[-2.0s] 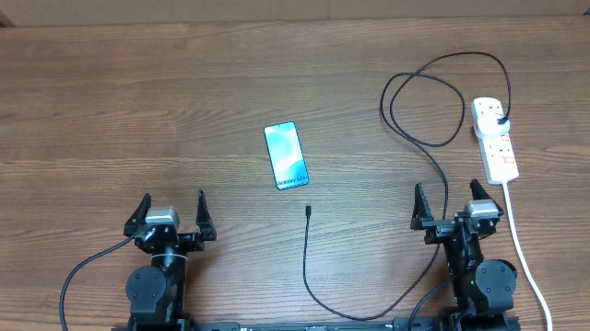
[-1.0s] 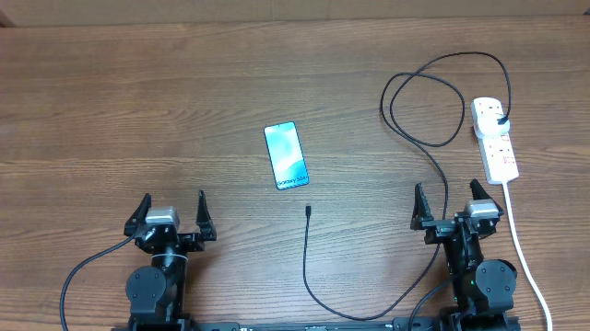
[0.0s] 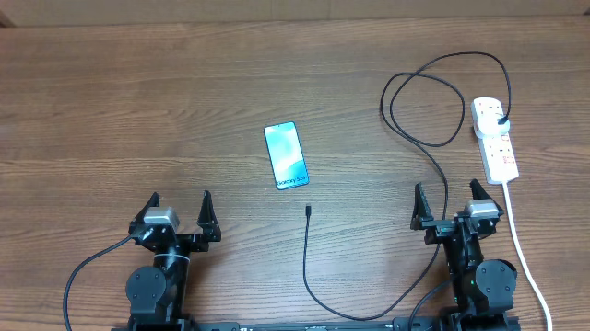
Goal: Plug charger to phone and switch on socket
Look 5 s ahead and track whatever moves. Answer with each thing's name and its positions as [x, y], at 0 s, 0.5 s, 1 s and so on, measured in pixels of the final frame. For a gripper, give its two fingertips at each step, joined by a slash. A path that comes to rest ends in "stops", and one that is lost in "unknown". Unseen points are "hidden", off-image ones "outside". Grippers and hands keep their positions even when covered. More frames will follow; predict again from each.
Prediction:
robot's left gripper: [159, 196]/[206, 193] [159, 196]/[206, 193] [159, 196]/[206, 193] [156, 193]/[204, 190] [159, 184]/[210, 181] [173, 167]/[222, 153] [216, 159]/[217, 159] [261, 166]/[261, 166] [272, 161]/[272, 161] [279, 154]/[279, 154] [283, 145]/[284, 144]

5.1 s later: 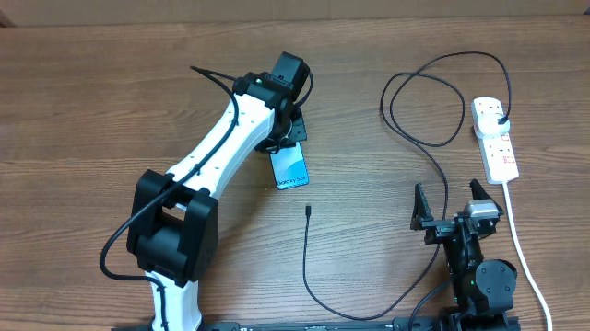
robot's left gripper: [282, 142]/[285, 141] [279, 139]/[279, 139] [279, 139]/[280, 139] [280, 136]/[280, 136] [269, 143]/[294, 138] [262, 144]/[303, 135] [262, 150]/[302, 141] [258, 158]/[297, 149] stops

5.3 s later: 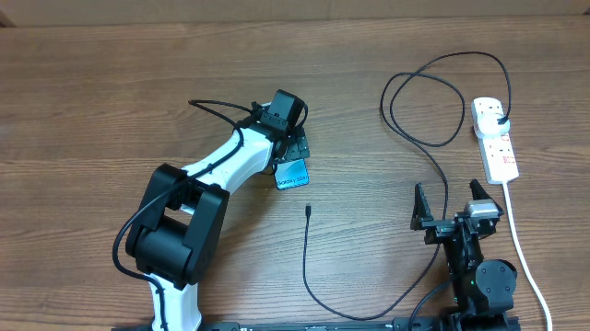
robot's left gripper: [257, 157]/[296, 148] [257, 157]/[296, 148] [256, 158]/[295, 149] [256, 164]/[295, 155] [259, 175]/[294, 167] [253, 197]/[289, 188] [244, 205]/[281, 198] [237, 203]/[278, 199] [241, 166]/[285, 165] [252, 185]/[293, 185] [259, 165]/[302, 164]

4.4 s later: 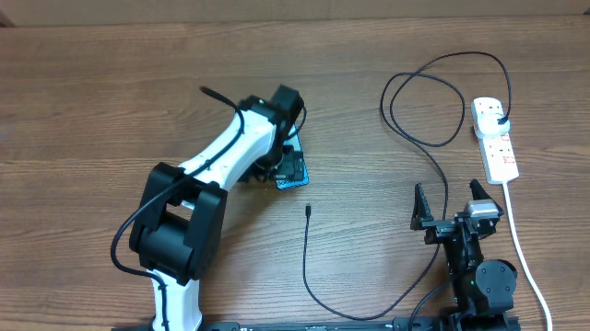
robot's left gripper: [249, 180]/[291, 180] [254, 180]/[296, 179] [264, 140]/[306, 136] [264, 154]/[303, 150] [263, 157]/[303, 153] [261, 167]/[301, 163] [260, 192]/[301, 189] [260, 197]/[301, 193] [267, 163]/[306, 154] [273, 151]/[305, 145] [273, 151]/[310, 146]

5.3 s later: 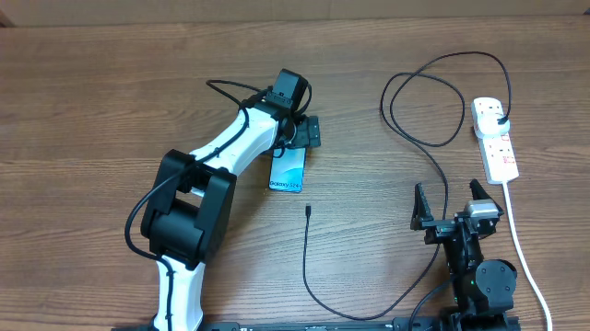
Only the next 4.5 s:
blue-screen smartphone: [288, 159] [288, 159] [288, 159] [292, 166] [296, 171] stops
robot's left gripper: [274, 144]/[313, 139] [274, 143]/[313, 138] [275, 144]/[305, 141] [278, 160]/[307, 157] [278, 189]/[308, 185] [274, 197]/[315, 192] stops

